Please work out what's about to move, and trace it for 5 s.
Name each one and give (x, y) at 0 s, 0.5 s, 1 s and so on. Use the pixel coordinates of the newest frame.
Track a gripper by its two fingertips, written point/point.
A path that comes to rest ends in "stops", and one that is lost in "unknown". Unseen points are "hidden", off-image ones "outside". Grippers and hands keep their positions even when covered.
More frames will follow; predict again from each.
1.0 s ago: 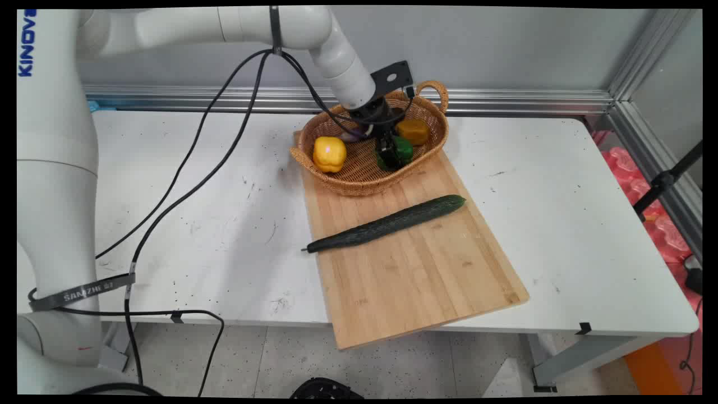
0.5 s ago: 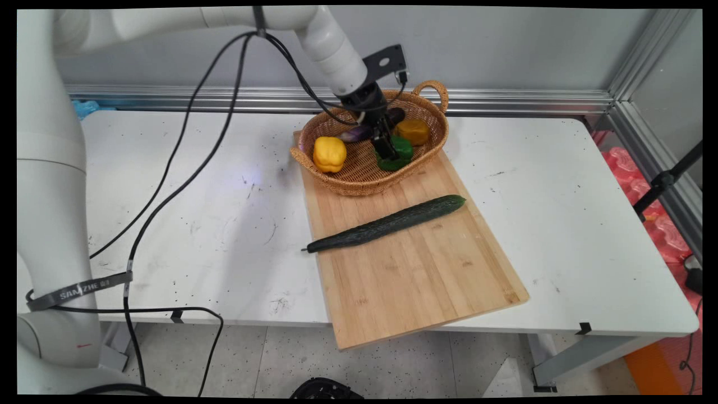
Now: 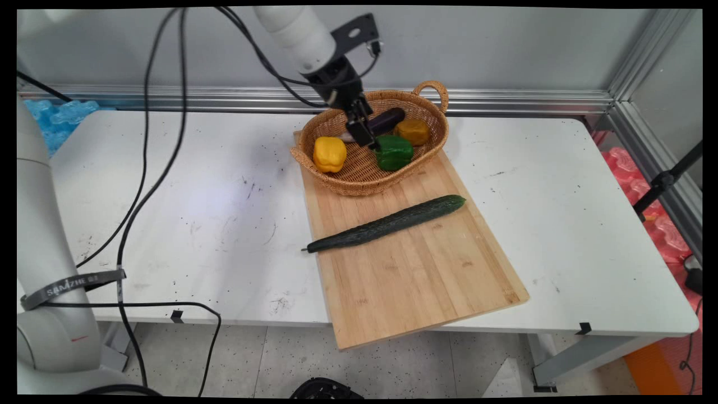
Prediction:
long green cucumber: (388, 224) (388, 224) (388, 224) (388, 224) (388, 224) (388, 224) (388, 224) (392, 229) (388, 217) (373, 179) (355, 132)
black two-finger gripper: (369, 145)/(371, 135) (336, 149)/(344, 147) (323, 175)/(334, 176) (335, 201)/(347, 200) (377, 216)/(375, 208) (400, 227)/(390, 212) (416, 238)/(399, 214) (416, 234)/(407, 219) (408, 219)/(402, 207) (393, 179)/(388, 168) (375, 131)/(371, 120)

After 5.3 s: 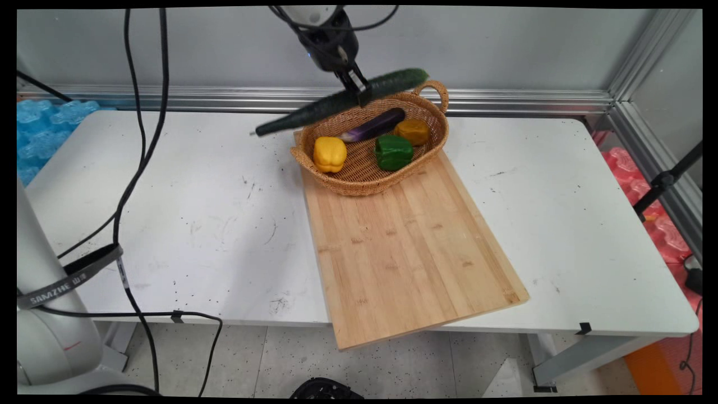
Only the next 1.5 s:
black two-finger gripper: (363, 99)/(360, 89) (361, 95)/(358, 84) (363, 105)/(360, 93) (367, 116)/(362, 103)

